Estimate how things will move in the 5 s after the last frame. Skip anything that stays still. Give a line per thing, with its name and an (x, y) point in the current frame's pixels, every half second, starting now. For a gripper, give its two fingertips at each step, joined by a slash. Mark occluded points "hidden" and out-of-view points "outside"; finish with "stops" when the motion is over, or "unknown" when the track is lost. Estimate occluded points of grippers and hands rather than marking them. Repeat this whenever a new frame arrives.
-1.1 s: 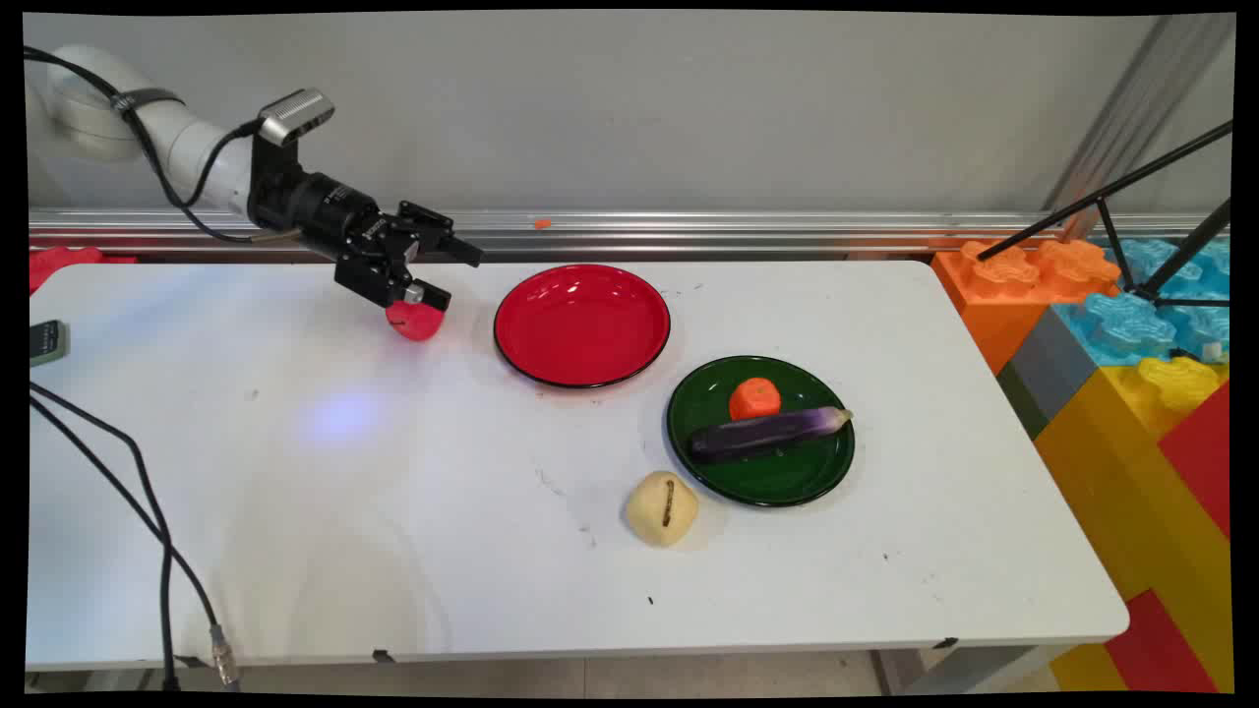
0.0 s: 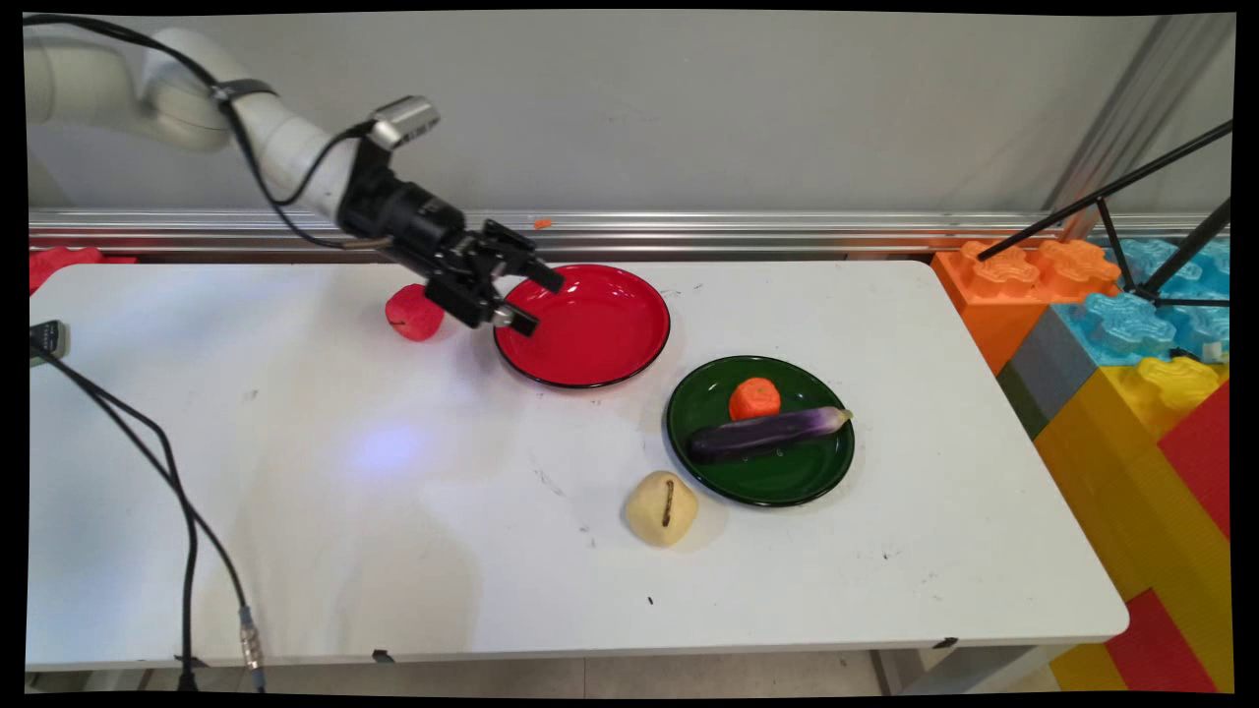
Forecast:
purple eggplant: (767, 431) (767, 431) (767, 431) (767, 431) (767, 431) (767, 431) (770, 431) (775, 432) (771, 417) (749, 387) (685, 356)
black robot gripper: (533, 326)/(561, 285) (599, 352)/(621, 309) (654, 381)/(671, 334) (692, 414)/(706, 362) (714, 436)/(730, 384) (726, 450)/(745, 398) (734, 453)/(751, 408) (741, 451)/(753, 415) (734, 434)/(745, 404) (707, 404)/(719, 376) (639, 378)/(655, 346)

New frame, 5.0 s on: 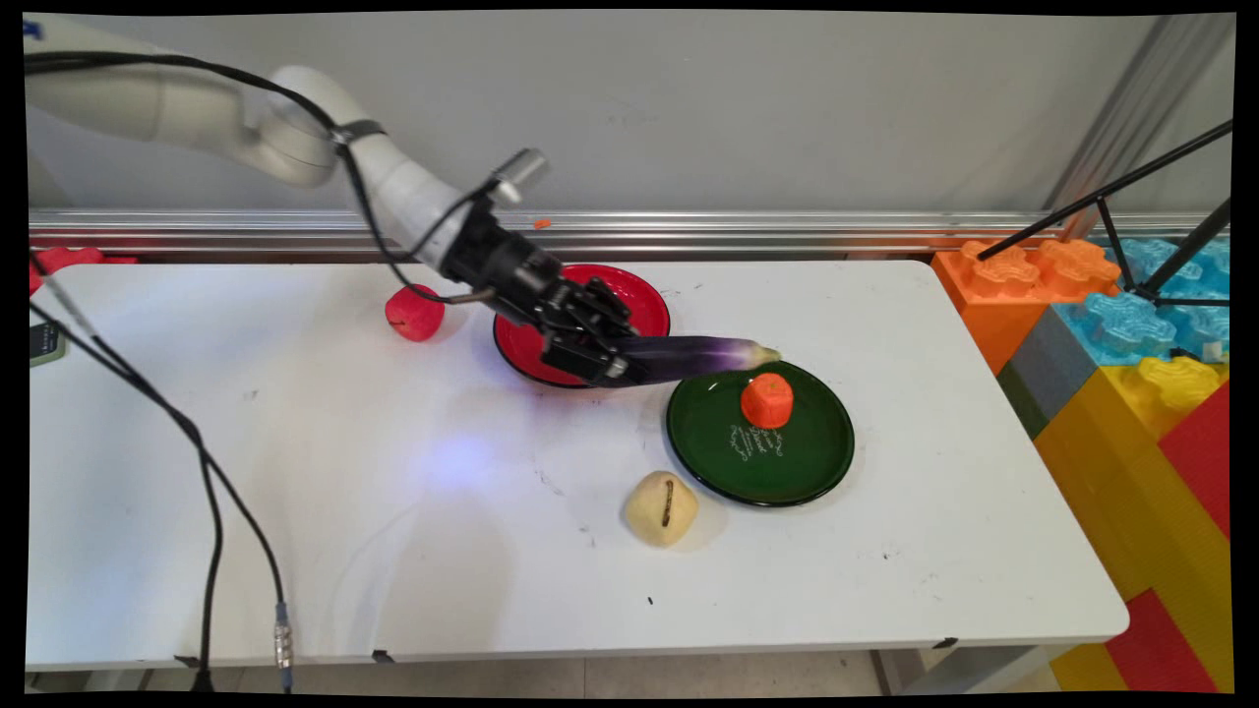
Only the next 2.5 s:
purple eggplant: (685, 356) (609, 365) (544, 403) (511, 438) (505, 454) (500, 462)
black robot gripper: (639, 378)/(655, 346) (562, 383)/(579, 352) (495, 419)/(513, 387) (462, 452)/(480, 420) (460, 467)/(478, 436) (456, 474)/(474, 444)

